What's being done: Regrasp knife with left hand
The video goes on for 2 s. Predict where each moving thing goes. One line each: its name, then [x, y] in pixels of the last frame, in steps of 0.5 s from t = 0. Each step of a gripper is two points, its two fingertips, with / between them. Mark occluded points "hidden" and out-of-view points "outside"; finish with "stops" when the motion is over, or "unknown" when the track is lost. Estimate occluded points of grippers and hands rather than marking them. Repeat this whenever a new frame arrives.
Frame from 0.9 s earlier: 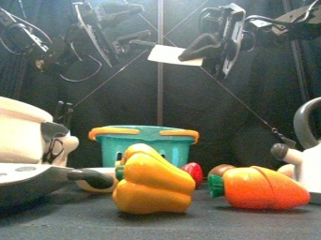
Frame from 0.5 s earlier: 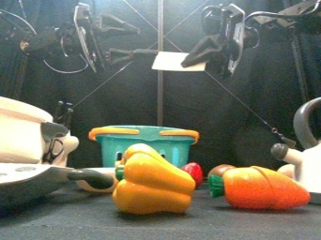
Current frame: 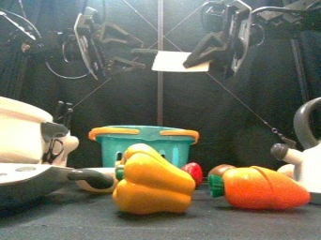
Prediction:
toy cleaver with dark handle: [177, 60] [177, 62] [177, 63] [184, 51] [188, 43]
left gripper: [143, 45]/[145, 66] [145, 43]/[147, 59] [147, 41]/[148, 51] [143, 37]/[145, 44] [156, 39]/[157, 47]
right gripper: [184, 65]/[185, 63] [184, 67]/[185, 64] [184, 69]/[185, 66] [191, 57]/[192, 55] [195, 49]/[196, 47]

